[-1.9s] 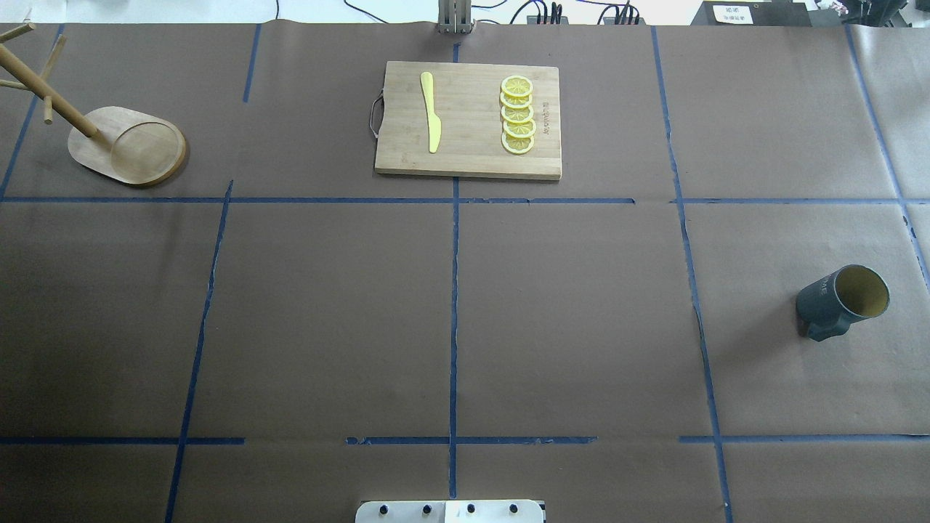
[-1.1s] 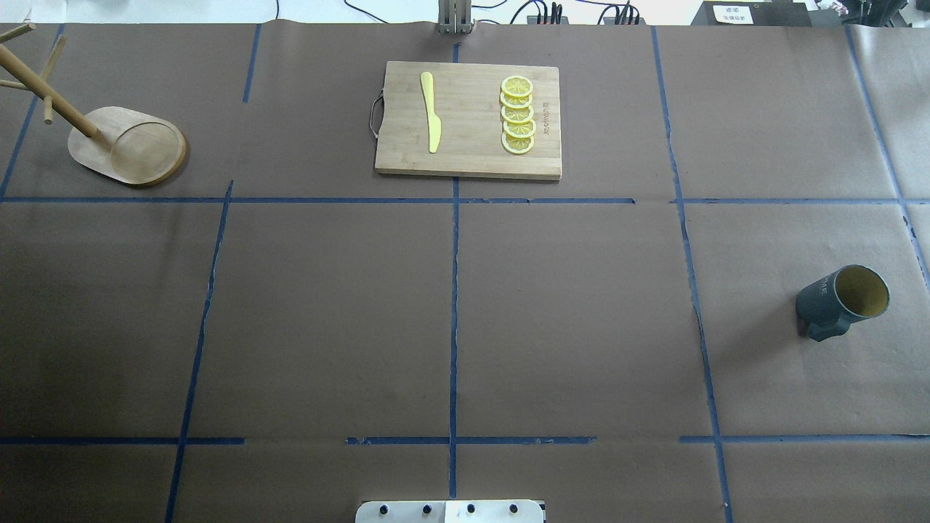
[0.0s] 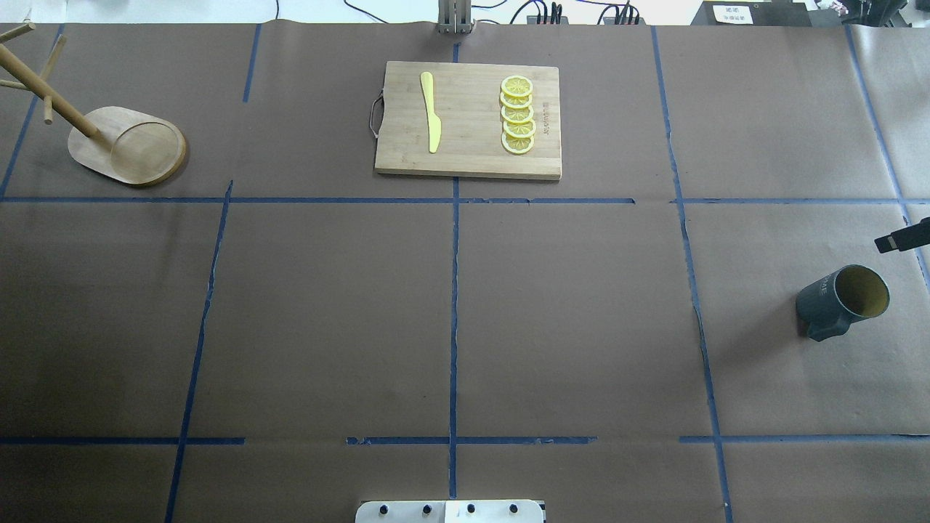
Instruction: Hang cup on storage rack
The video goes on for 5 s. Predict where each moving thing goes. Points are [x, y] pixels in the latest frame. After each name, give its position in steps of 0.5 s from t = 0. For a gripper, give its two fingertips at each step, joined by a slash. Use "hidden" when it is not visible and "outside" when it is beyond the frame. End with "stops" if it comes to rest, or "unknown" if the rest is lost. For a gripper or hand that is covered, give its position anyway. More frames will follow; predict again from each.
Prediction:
dark teal cup: [841, 302] [842, 302] [843, 303] [836, 296] [796, 263] [648, 231] [500, 244] [448, 272] [444, 287] stops
robot's right gripper: [871, 257]/[916, 242] [857, 285]/[901, 268] [854, 295]/[880, 285] [862, 291]/[864, 290] [804, 249]/[807, 249] [658, 219]/[660, 219] [514, 246]/[516, 246] [469, 280]/[472, 281] [465, 291]/[479, 295] [453, 258]/[502, 274] [581, 175]/[640, 184]

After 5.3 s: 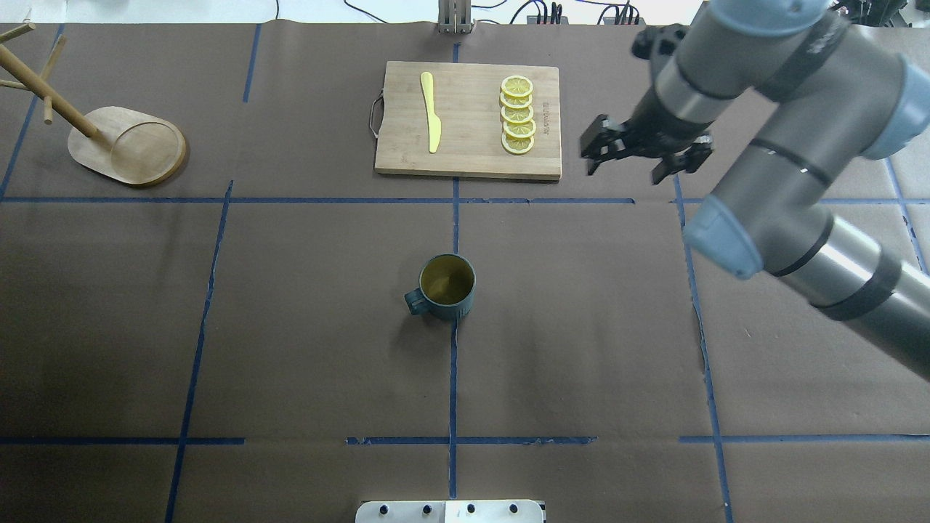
robot's left gripper: outside outside outside outside [55, 177]/[86, 202] [226, 212]/[260, 243] [344, 278]/[378, 317] [386, 304]/[417, 349] [392, 278]/[424, 323] [401, 274]/[432, 317] [414, 280]/[442, 318]
robot's right gripper: [700, 143]/[759, 140] [908, 161]/outside outside outside stops

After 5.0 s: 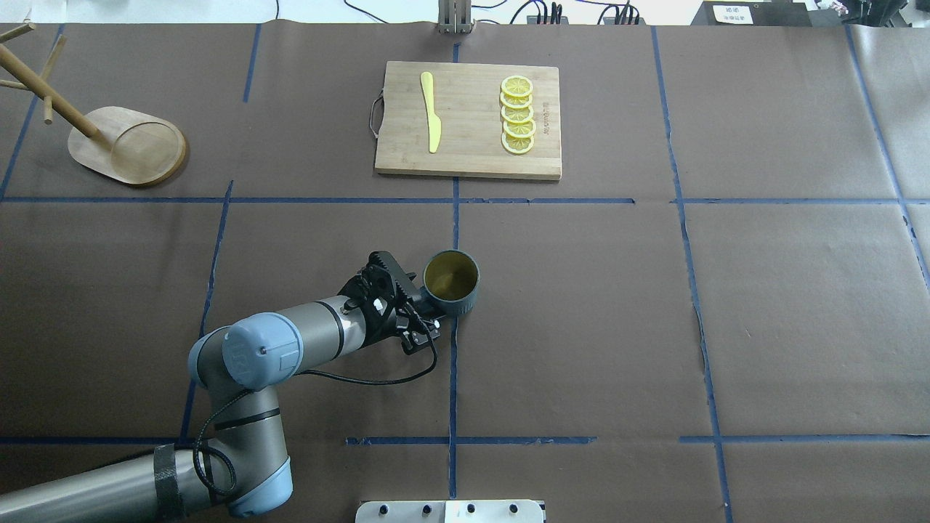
dark teal cup: [449, 283] [453, 272] [456, 263] [425, 214] [356, 157] [290, 96] [235, 47] [177, 16] [116, 6] [89, 12] [60, 21]
robot's left gripper: [414, 280]/[442, 318] [429, 293]/[441, 307] [440, 287]/[449, 295] [414, 240]/[424, 243] [357, 196]/[365, 193] [280, 115]/[285, 105] [225, 45]/[225, 29] [155, 7]/outside [102, 8]/outside [71, 18]/[61, 2] [53, 26]/[42, 10]

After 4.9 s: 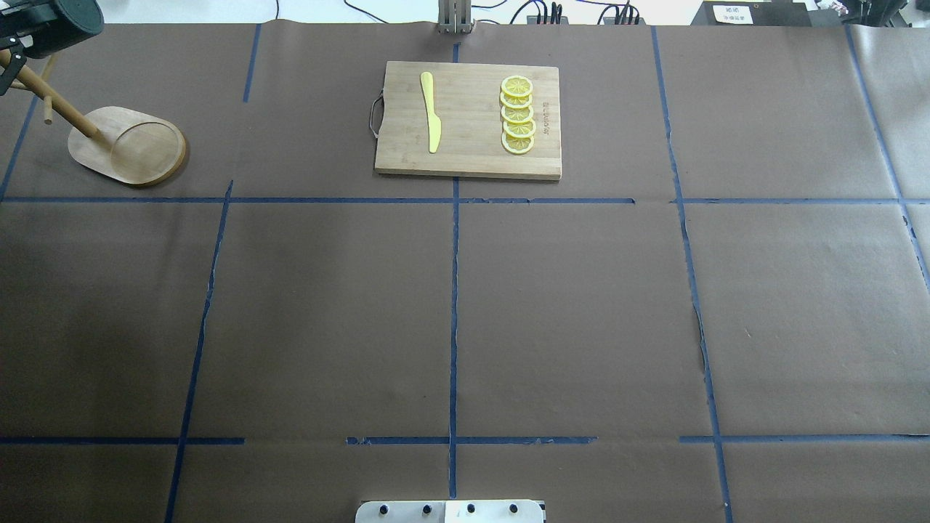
dark teal cup: [64, 19] [51, 28] [40, 37] [35, 49] [44, 39] stops
robot's left gripper: [56, 24]/[46, 8] [45, 35]/[34, 20] [37, 47]/[26, 33] [34, 58]/[24, 43] [42, 75]/[14, 35] [39, 88]/outside [10, 112]/outside outside outside outside outside

